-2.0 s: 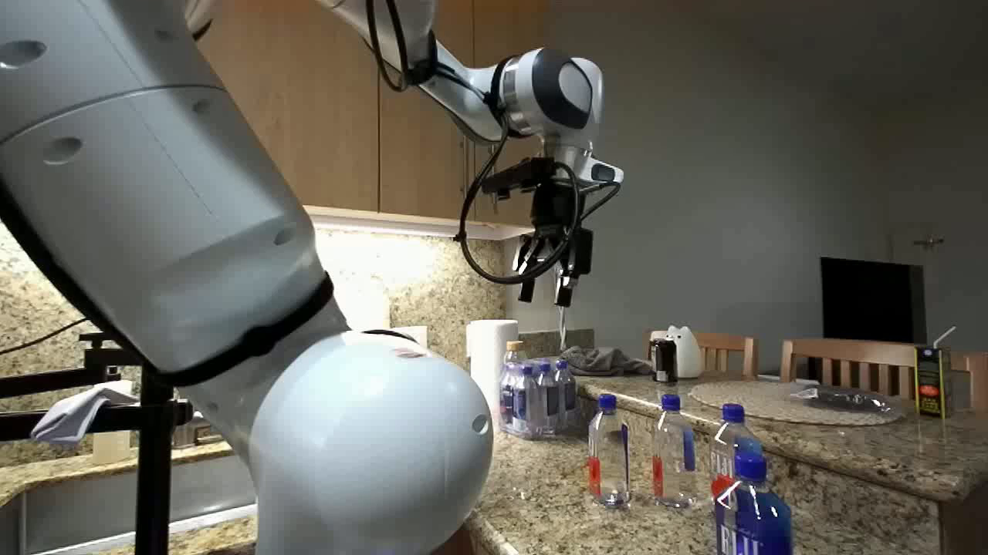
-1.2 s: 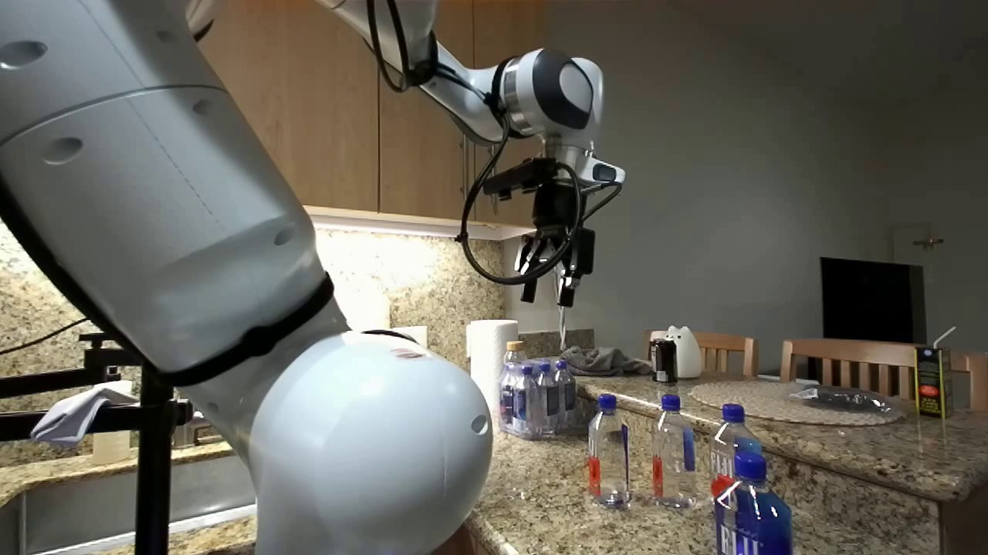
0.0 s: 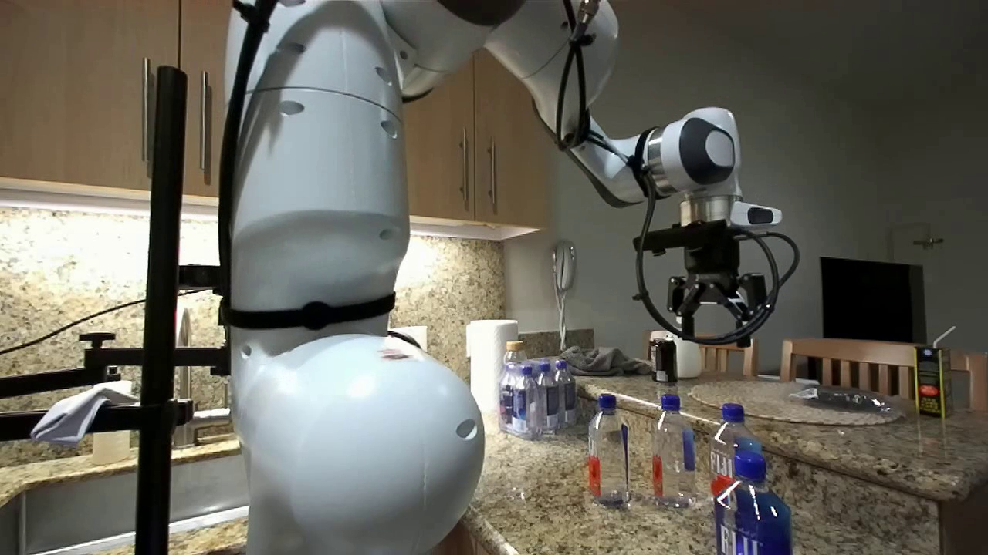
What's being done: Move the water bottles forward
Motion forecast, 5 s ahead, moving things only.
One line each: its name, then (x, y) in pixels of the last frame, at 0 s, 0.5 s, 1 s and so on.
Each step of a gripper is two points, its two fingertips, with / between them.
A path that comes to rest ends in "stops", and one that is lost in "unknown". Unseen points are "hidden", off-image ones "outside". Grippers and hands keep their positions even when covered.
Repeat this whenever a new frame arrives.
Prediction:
Fiji water bottle with blue cap: (735, 467) (735, 467) (735, 467) (735, 467) (740, 467) (737, 464) (713, 453) (693, 472) (693, 495) (695, 505) (691, 507)
gripper: (742, 346)/(692, 341) (741, 356)/(690, 349) (752, 407)/(703, 395) (755, 432)/(711, 420) (752, 430)/(730, 425) (753, 428)/(734, 424) (730, 409)/(710, 407) (709, 425)/(690, 420) (706, 450)/(685, 446) stops

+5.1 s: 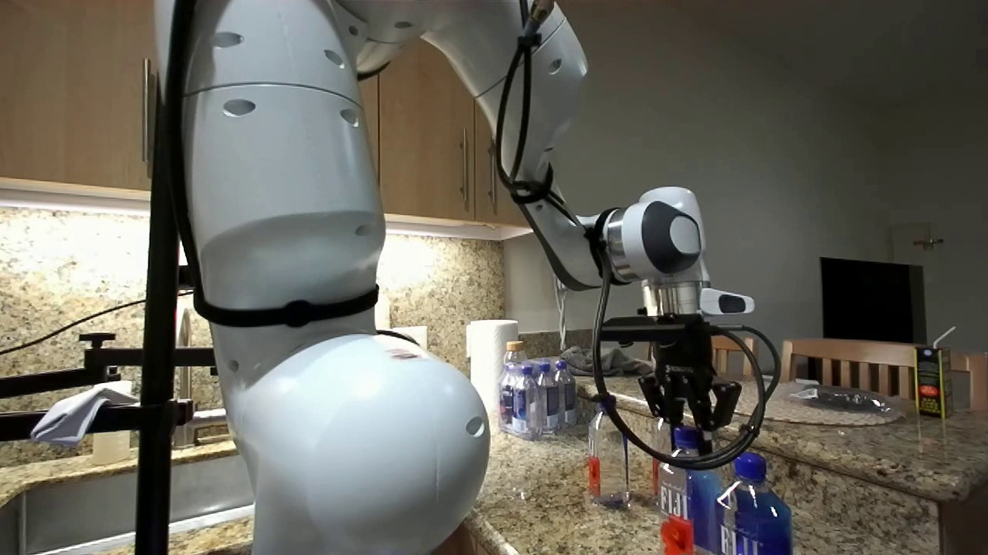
gripper: (706, 458)/(683, 452) (708, 464)/(685, 457) (719, 468)/(695, 460) (719, 468)/(693, 460) (728, 479)/(677, 463) (730, 462)/(668, 445) (731, 409)/(674, 400) (699, 398)/(659, 386) (677, 395)/(659, 380) (670, 404)/(662, 391) (669, 423)/(663, 412)

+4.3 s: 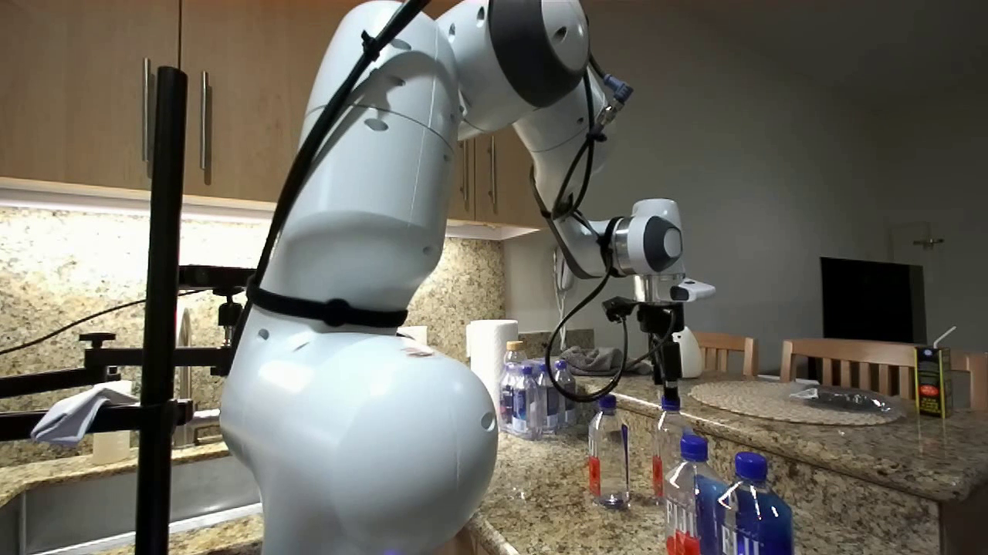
Fiji water bottle with blue cap: (673, 455) (675, 455) (677, 455) (678, 455) (678, 455) (678, 455) (678, 455) (677, 455) (673, 453) (672, 432) (663, 441)
gripper: (671, 400)/(662, 386) (670, 416)/(663, 403) (665, 425)/(661, 418) (659, 414)/(659, 413) (661, 416)/(658, 412) (675, 407)/(669, 398) (678, 408)/(673, 399) (674, 410)/(671, 406) (673, 409)/(666, 406) (680, 375)/(667, 373) (664, 384)/(646, 383)

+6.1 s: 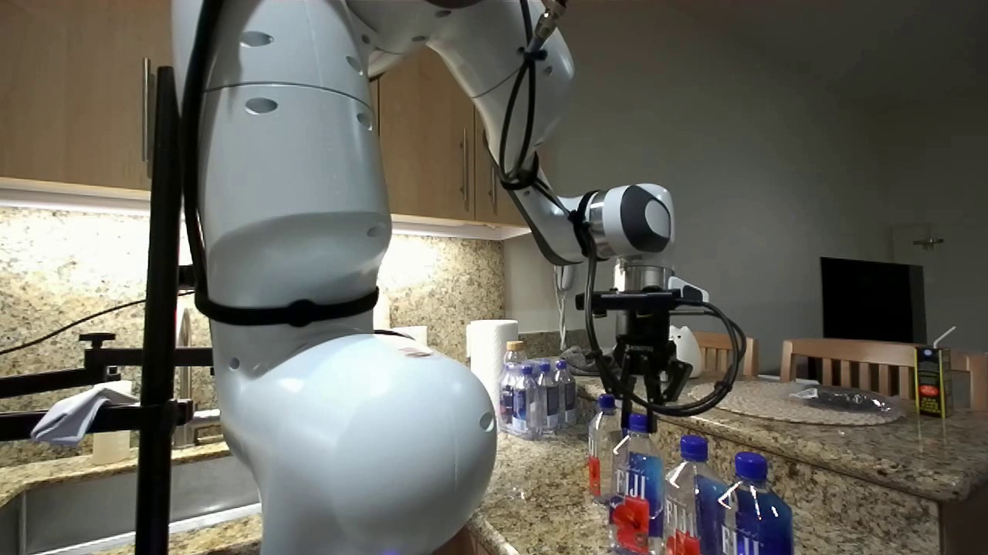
Fiji water bottle with blue cap: (638, 489) (652, 493) (655, 493) stops
gripper: (651, 433)/(629, 429) (665, 437)/(644, 432) (666, 439)/(647, 434) (666, 438)/(647, 433) (667, 431)/(648, 426) (667, 434)/(648, 429) stops

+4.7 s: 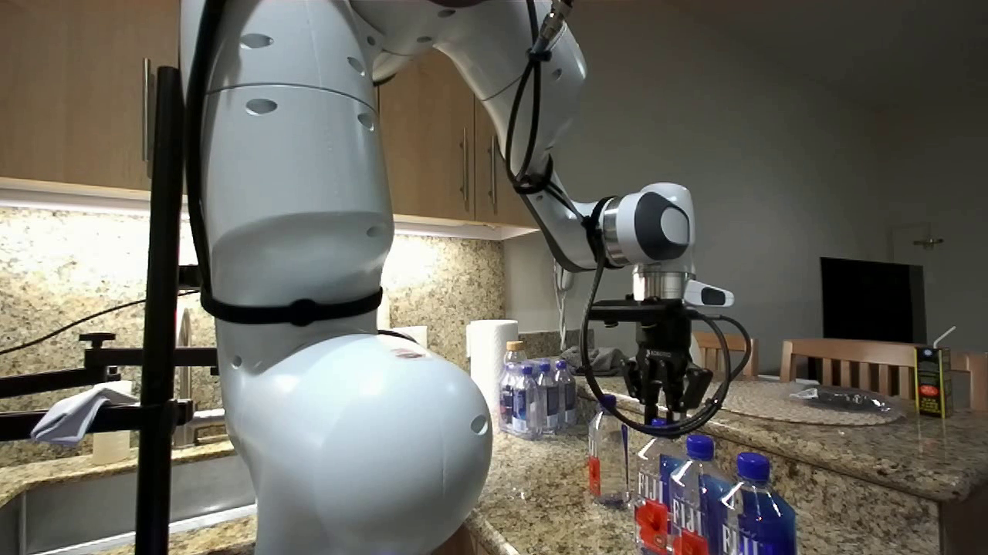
gripper: (673, 438)/(654, 433) (672, 438)/(653, 433) (676, 441)/(648, 433) (686, 434)/(636, 422) (668, 405)/(619, 396) (630, 386)/(588, 376) (612, 383)/(570, 373) (613, 377)/(577, 369) (592, 376)/(573, 371) (589, 387)/(580, 380) (607, 401)/(595, 389)

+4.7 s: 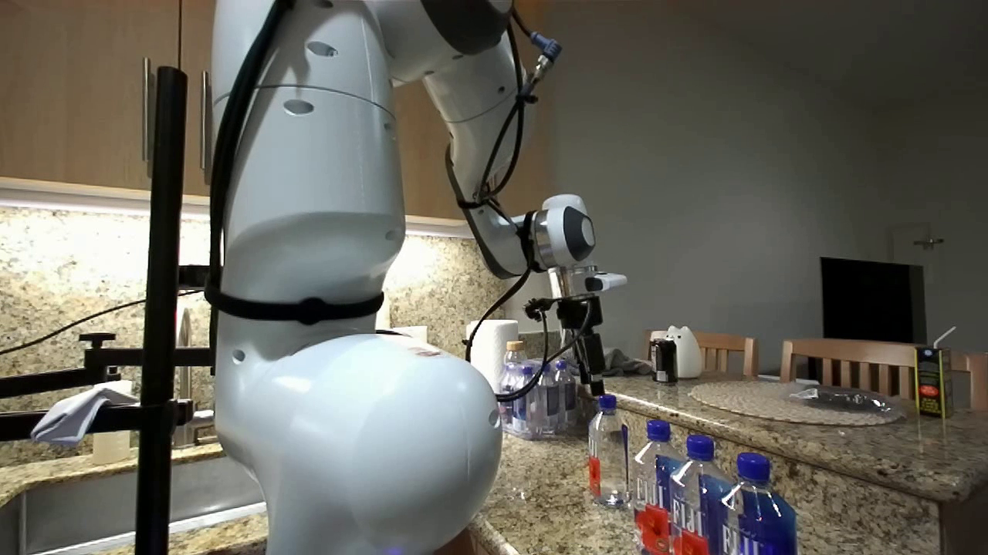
Fiji water bottle with blue cap: (608, 453) (608, 453) (608, 453) (605, 451) (596, 439) (599, 443) (603, 446) (607, 452) (612, 463) (618, 473) (622, 478)
gripper: (598, 394)/(588, 384) (612, 407)/(598, 395) (612, 413)/(605, 407) (609, 412)/(601, 407) (601, 396)/(591, 395) (607, 377)/(593, 377) (605, 390)/(592, 390) (615, 406)/(603, 404) (620, 419)/(609, 415) (622, 422)/(610, 419) (630, 425)/(616, 421)

